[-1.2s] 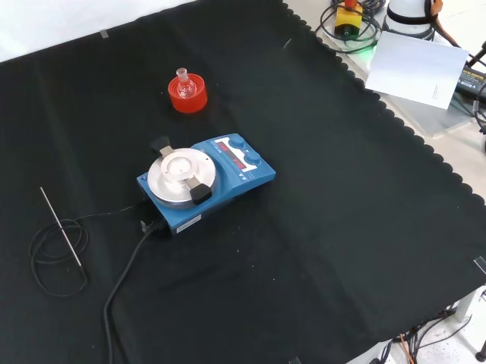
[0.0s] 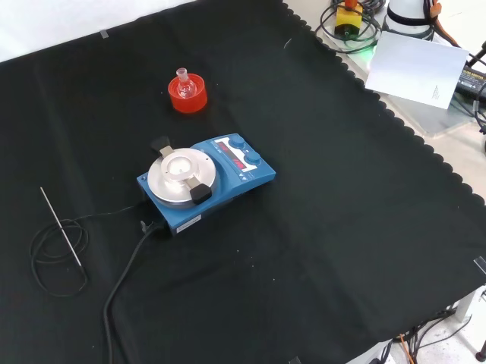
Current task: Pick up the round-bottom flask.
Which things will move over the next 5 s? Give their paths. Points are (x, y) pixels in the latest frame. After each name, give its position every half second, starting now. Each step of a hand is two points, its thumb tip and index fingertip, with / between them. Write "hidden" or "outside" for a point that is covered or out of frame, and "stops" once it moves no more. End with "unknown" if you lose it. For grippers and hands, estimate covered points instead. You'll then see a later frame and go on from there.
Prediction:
white five-fingered robot hand: outside outside (210, 8)/(169, 1) (195, 30)/(159, 24) (193, 34)/(155, 24) (190, 45)/(153, 35) (193, 68)/(159, 60) (195, 72)/(162, 64) (198, 74)/(165, 67) (199, 77)/(168, 71) (198, 78)/(170, 73)

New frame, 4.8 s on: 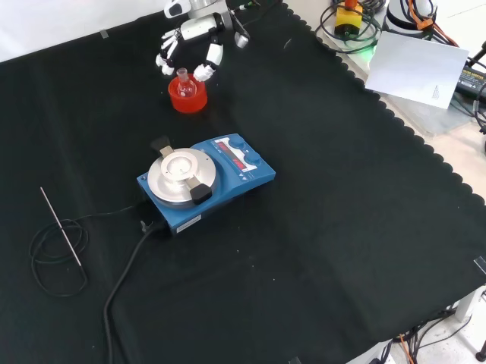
white five-fingered robot hand: (198, 77)/(169, 73) (197, 78)/(170, 74) (194, 76)/(170, 70) (193, 79)/(170, 74) (191, 79)/(173, 75) (191, 80)/(177, 76) (190, 82)/(177, 78) (193, 87)/(171, 81) (197, 93)/(164, 85) (197, 98)/(164, 91) (197, 96)/(169, 91)

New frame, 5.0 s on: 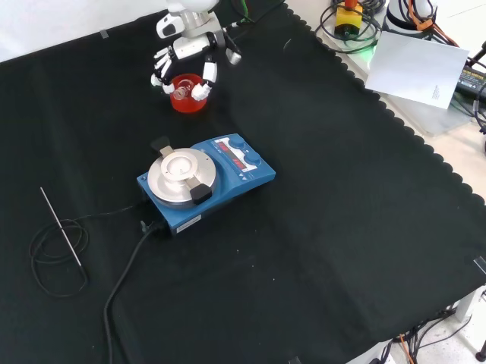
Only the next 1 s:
white five-fingered robot hand: (197, 96)/(169, 91) (196, 100)/(178, 96) (197, 100)/(180, 96)

